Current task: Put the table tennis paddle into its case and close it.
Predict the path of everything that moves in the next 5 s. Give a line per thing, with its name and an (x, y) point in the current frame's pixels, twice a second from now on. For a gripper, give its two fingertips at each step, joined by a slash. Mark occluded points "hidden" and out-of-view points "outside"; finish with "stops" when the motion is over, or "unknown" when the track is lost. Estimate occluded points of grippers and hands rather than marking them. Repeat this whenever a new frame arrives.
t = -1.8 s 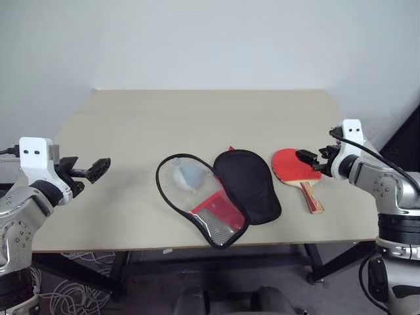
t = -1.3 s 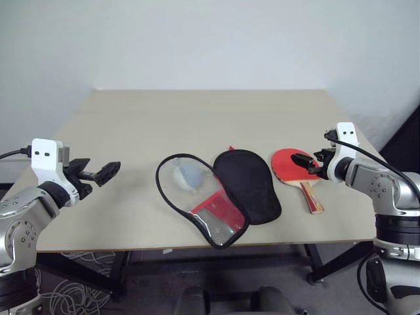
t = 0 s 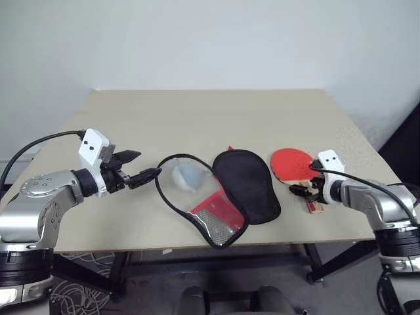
red table tennis paddle: (297, 174) (297, 174) (292, 165) (268, 162) (239, 170) (246, 175) (247, 175) (247, 175) (249, 175) stops
red and black paddle case: (220, 195) (220, 195) (219, 195) (220, 195) (223, 194) (224, 192) (225, 191) (224, 191) (226, 191) (238, 188) (254, 183)
left gripper: (161, 169)/(141, 153) (163, 169)/(143, 152) (163, 168)/(142, 152) (162, 168)/(141, 153) (162, 169)/(141, 153) (162, 169)/(141, 153) (160, 169)/(138, 153) (146, 173)/(127, 159) (164, 185)/(155, 180) (196, 178)/(191, 176) (224, 156)/(220, 154)
right gripper: (289, 188)/(310, 180) (293, 194)/(314, 187) (293, 185)/(308, 181) (276, 184)/(285, 180) (253, 193)/(261, 188) (257, 199)/(266, 193) (251, 192)/(266, 185) (240, 171)/(262, 163) (250, 155)/(271, 147) (254, 146)/(275, 139) (255, 143)/(276, 136)

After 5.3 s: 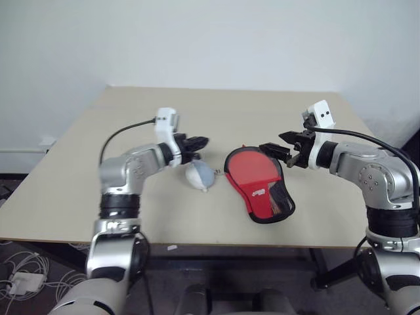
blue plush whale keychain: (200, 175) (189, 173) (192, 173) (194, 173) (199, 174) (202, 175) stops
left gripper: (209, 139)/(203, 138) (239, 185)/(235, 186) (245, 196)/(240, 199) (248, 198)/(242, 201) (250, 196)/(241, 203) (249, 192)/(236, 206) (250, 191)/(237, 205) (251, 189)/(239, 206) (254, 191)/(241, 206) (249, 193)/(242, 207) (242, 196)/(242, 207)
right gripper: (259, 146)/(279, 135) (265, 140)/(283, 128) (257, 147)/(276, 135) (255, 148)/(273, 137) (251, 150)/(270, 139) (247, 151)/(266, 140) (242, 153)/(260, 142) (238, 155)/(257, 145) (236, 157)/(255, 147) (234, 156)/(254, 147) (232, 156)/(252, 147)

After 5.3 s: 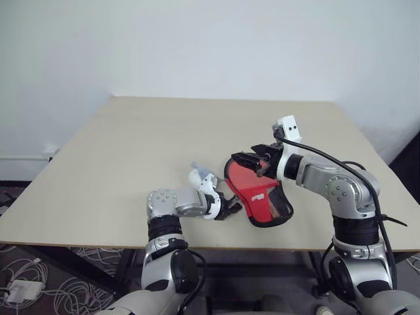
left gripper: (238, 198)/(242, 207) (251, 200)/(249, 206) (259, 195)/(244, 208) (252, 195)/(240, 209) (240, 198)/(240, 209) (235, 209)/(240, 215) (248, 210)/(242, 217) (261, 200)/(248, 213) (262, 196)/(249, 210) (256, 201)/(250, 208) (251, 205)/(250, 210)
right gripper: (231, 156)/(251, 147) (232, 155)/(251, 147) (231, 155)/(251, 146) (231, 155)/(250, 146) (229, 154)/(249, 145) (228, 153)/(247, 145) (225, 154)/(245, 145) (222, 155)/(241, 146) (219, 155)/(239, 146) stops

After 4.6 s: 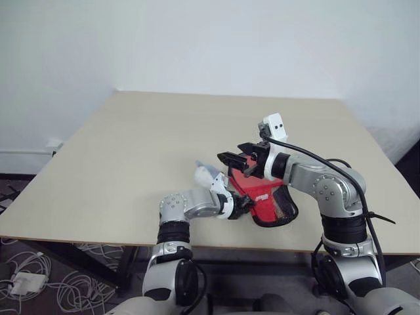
red table tennis paddle: (260, 182) (258, 184) (251, 215) (252, 219) (249, 217) (251, 217) stops
red and black paddle case: (262, 189) (261, 191) (252, 222) (253, 227) (250, 225) (252, 224) stops
blue plush whale keychain: (208, 177) (205, 177) (201, 182) (207, 181) (203, 179) (205, 179) stops
left gripper: (254, 202)/(251, 208) (250, 206)/(250, 211) (240, 244)/(237, 247) (240, 249)/(238, 253) (223, 250)/(219, 254) (232, 224)/(227, 222) (249, 207)/(243, 204) (261, 207)/(255, 204) (263, 204)/(258, 202) (265, 203)/(261, 201) (266, 203)/(262, 201)
right gripper: (217, 155)/(237, 146) (217, 157)/(237, 147) (219, 154)/(238, 144) (215, 154)/(233, 144) (215, 153)/(233, 142) (216, 142)/(234, 131) (222, 125)/(241, 114) (213, 138)/(229, 126) (199, 152)/(211, 135) (191, 164)/(200, 144) (195, 169)/(204, 150)

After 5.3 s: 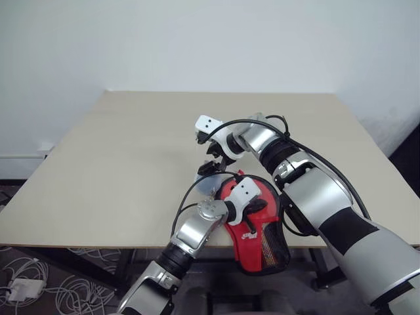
blue plush whale keychain: (208, 180) (208, 180) (207, 181) (206, 181) (210, 173) (213, 165) (228, 157) (251, 156) (275, 161) (295, 171) (304, 176)
right gripper: (198, 173)/(207, 154) (201, 179)/(208, 159) (203, 182)/(208, 166) (203, 179)/(206, 171) (206, 173)/(209, 167) (209, 168)/(211, 162) (224, 161)/(226, 156) (246, 160)/(248, 154) (272, 162)/(274, 157) (294, 167)/(297, 163) (302, 171)/(306, 166)

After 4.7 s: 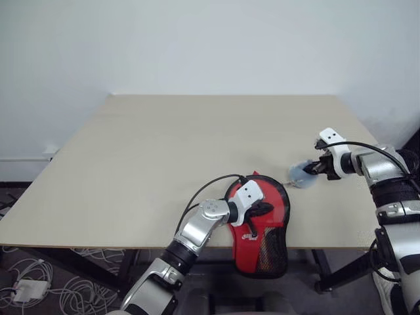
blue plush whale keychain: (303, 175) (304, 177) (303, 178) (303, 179) (305, 184) (308, 189) (308, 191) (305, 189) (307, 191) (315, 204) (318, 213)
left gripper: (274, 207)/(269, 205) (273, 207)/(268, 205) (272, 207)/(267, 205) (271, 207)/(266, 205) (270, 207)/(265, 205) (269, 208)/(265, 206) (269, 209)/(264, 206) (268, 207)/(263, 205) (264, 203)/(260, 200) stops
right gripper: (303, 169)/(306, 166) (301, 170)/(305, 166) (297, 170)/(303, 164) (293, 170)/(301, 161) (299, 179)/(309, 169) (307, 190)/(316, 178) (306, 192)/(316, 180) (303, 188)/(313, 179) (308, 190)/(314, 184) (316, 205)/(321, 196) (320, 215)/(324, 202)

